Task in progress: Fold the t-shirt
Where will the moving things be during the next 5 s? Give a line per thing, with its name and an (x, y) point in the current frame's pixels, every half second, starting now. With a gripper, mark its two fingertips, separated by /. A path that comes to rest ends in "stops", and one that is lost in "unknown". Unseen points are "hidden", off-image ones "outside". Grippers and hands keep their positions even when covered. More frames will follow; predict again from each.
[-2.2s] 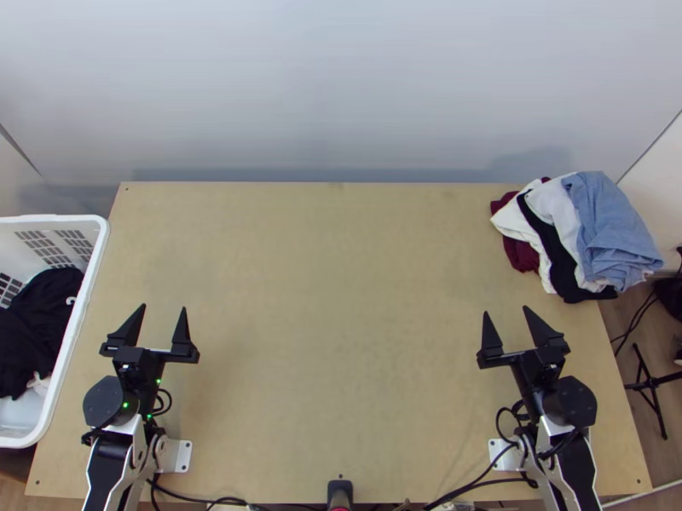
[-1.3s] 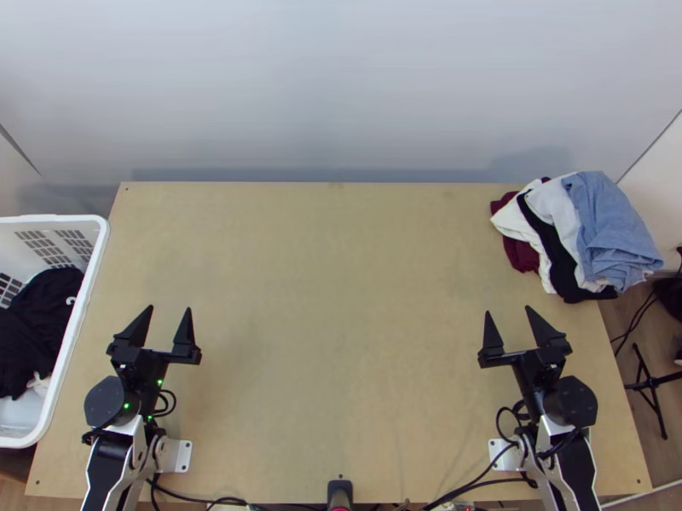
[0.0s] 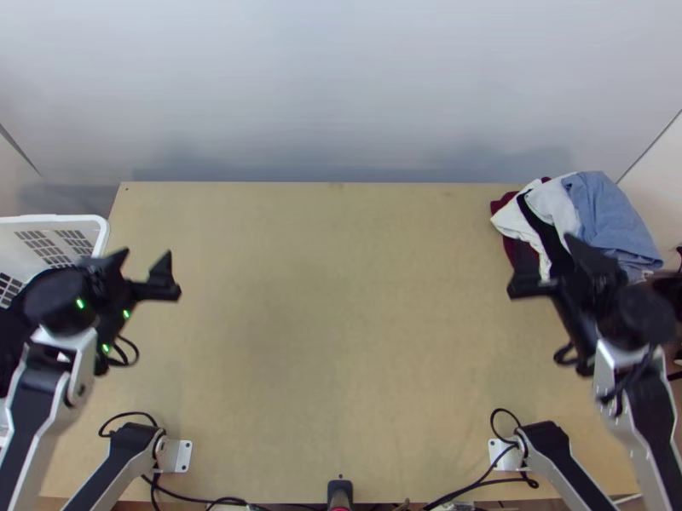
black t-shirt with colorful print: (32, 325) (32, 325) (32, 325) (32, 325) (32, 325) (32, 325) (32, 325) (32, 325) (32, 325) (31, 320) (27, 298)
robot's left gripper: (131, 251)/(175, 254) (132, 195)/(178, 196) (138, 177)/(182, 174) (49, 204)/(94, 193) outside/(40, 235) (11, 272)/(49, 259) (22, 287)/(56, 274) (40, 298)/(72, 285) (68, 295)/(77, 291) (50, 276)/(50, 276) (1, 231)/(1, 231)
robot's right gripper: (515, 238)/(567, 233) (487, 171)/(539, 163) (461, 153)/(509, 144) (415, 187)/(459, 172) (402, 210)/(443, 193) (400, 221)/(440, 202) (402, 223)/(441, 203) stops

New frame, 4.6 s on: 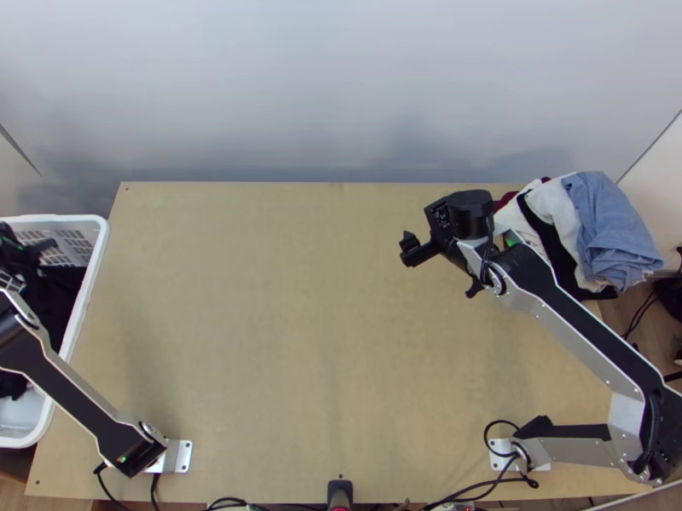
black t-shirt with colorful print: (31, 318) (26, 293) (82, 276) (138, 259) (189, 269) (238, 285) (277, 298) stops
robot's left gripper: (39, 267)/(39, 267) outside (58, 153)/(58, 153) (209, 149)/(209, 149) (353, 191)/(353, 191) (465, 259)/(465, 260) (447, 246)/(469, 286) (343, 219)/(375, 250) (289, 243)/(323, 271) (265, 244)/(301, 270) (259, 241)/(296, 267)
robot's right gripper: (404, 231)/(442, 210) (404, 224)/(444, 204) (423, 225)/(465, 209) (449, 247)/(492, 237) (484, 267)/(526, 266) (497, 288)/(537, 292) (513, 283)/(553, 291) (476, 310)/(513, 305) (447, 355)/(477, 341) (438, 375)/(465, 358) (438, 377)/(463, 357)

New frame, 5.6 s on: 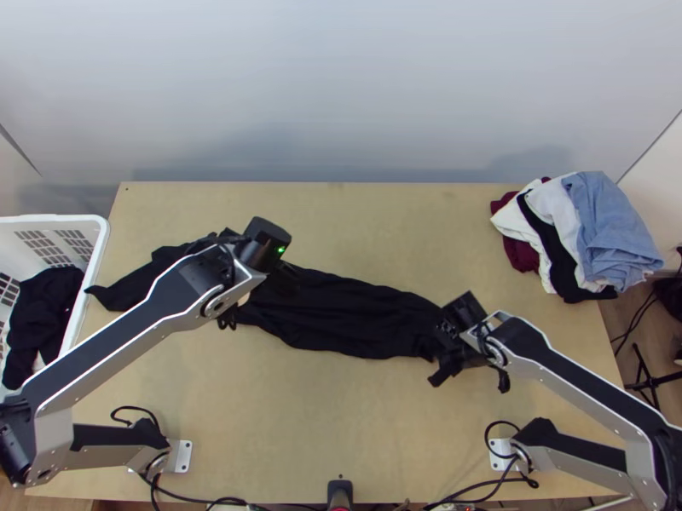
black t-shirt with colorful print: (277, 298) (270, 292) (268, 284) (266, 280) (266, 280) (266, 281) (266, 281) (266, 281) (265, 277) (289, 231) (347, 198)
robot's left gripper: (248, 239)/(285, 263) (231, 257)/(266, 283) (250, 275)/(280, 305) (300, 298)/(318, 333) (284, 293)/(295, 324) (287, 299)/(293, 330) (281, 327)/(278, 357) (272, 306)/(268, 330) (252, 293)/(252, 293) (222, 178)/(222, 178) (136, 65)/(160, 75)
robot's right gripper: (442, 360)/(443, 359) (445, 258)/(445, 258) (458, 208)/(458, 208) (456, 208)/(456, 208) (454, 206)/(454, 206) (453, 207)/(453, 207) (450, 214)/(451, 213) (448, 212)/(448, 212) (449, 210)/(449, 210) (502, 148)/(503, 148) (607, 31)/(607, 31)

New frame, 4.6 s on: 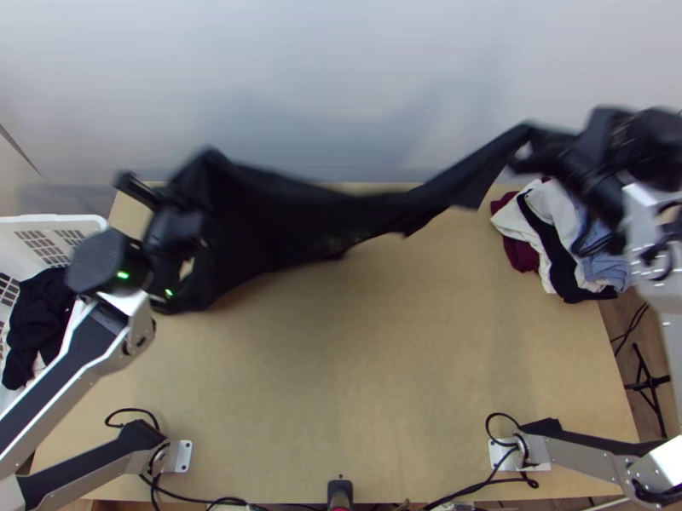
black t-shirt with colorful print: (295, 219) (360, 193) (438, 230) (424, 246) (416, 262) (413, 267) (413, 268) (413, 268) (418, 259) (424, 248) (430, 236)
robot's left gripper: (204, 150)/(204, 150) (140, 86)/(193, 111) (226, 250)/(255, 275) (262, 284)/(282, 313) (323, 304)/(343, 342) (364, 311)/(390, 341) (359, 306)/(386, 329) (352, 292)/(376, 316) (358, 301)/(364, 309) (356, 288)/(356, 288) (323, 186)/(323, 186)
robot's right gripper: (526, 121)/(527, 121) (610, 32)/(610, 32) (590, 62)/(591, 62) (558, 103)/(558, 103) (551, 153)/(552, 153) (558, 181)/(558, 181) (553, 185)/(554, 185) (549, 187)/(549, 187) (544, 187)/(544, 187) (539, 188)/(540, 188) (612, 132)/(612, 132)

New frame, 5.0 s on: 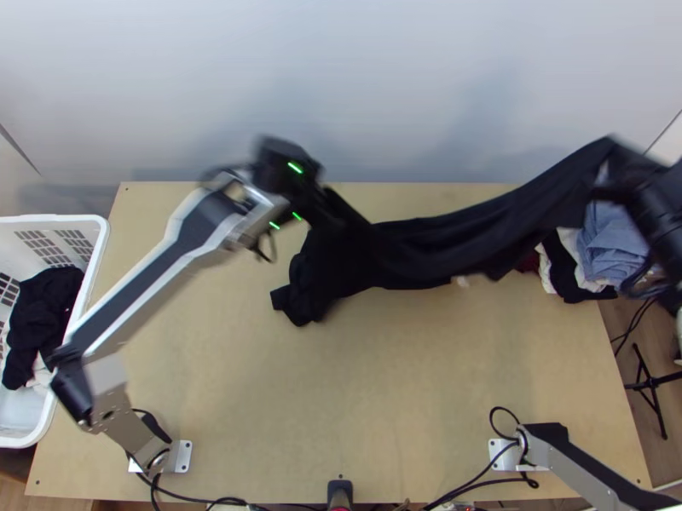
black t-shirt with colorful print: (430, 236) (401, 187) (364, 166) (351, 215) (346, 290) (335, 293) (329, 300) (326, 299) (327, 308) (328, 317) (328, 324)
robot's left gripper: (323, 186)/(323, 186) (169, 55)/(169, 55) outside outside outside (94, 147)/(94, 147) (166, 156)/(166, 156) (191, 151)/(191, 151) (187, 175)/(187, 175) (183, 204)/(183, 204) (186, 222)/(186, 222)
robot's right gripper: (612, 132)/(612, 132) outside outside outside outside (633, 119)/(634, 119) (524, 161)/(524, 161) (503, 145)/(503, 145) (481, 182)/(481, 182) (479, 235)/(479, 235) (473, 287)/(473, 287)

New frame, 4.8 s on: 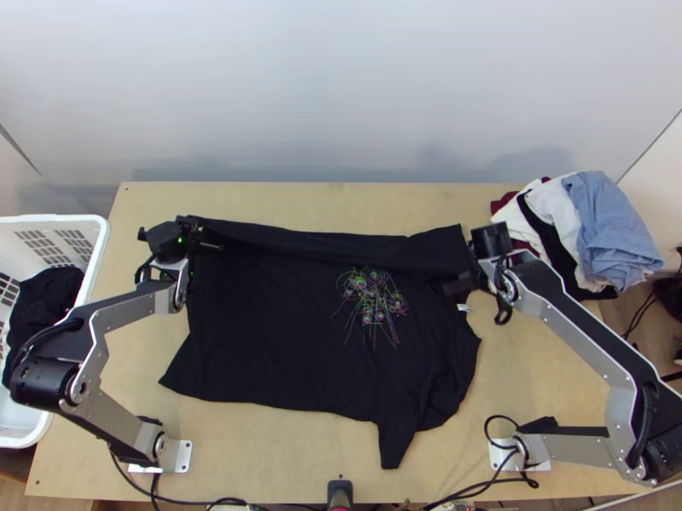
robot's left gripper: (189, 217)/(189, 217) (177, 226)/(177, 226) (175, 248)/(185, 250) (164, 284)/(197, 300) (157, 336)/(181, 357) (160, 370)/(177, 396) (161, 378)/(178, 404) (174, 381)/(178, 386) (182, 372)/(182, 372) (170, 368)/(189, 384) (163, 373)/(183, 393)
robot's right gripper: (474, 269)/(474, 269) (474, 304)/(474, 304) (471, 323)/(474, 321) (449, 333)/(482, 312) (438, 367)/(467, 340) (432, 392)/(457, 359) (441, 424)/(459, 384) (441, 438)/(457, 395) (434, 448)/(448, 405) stops

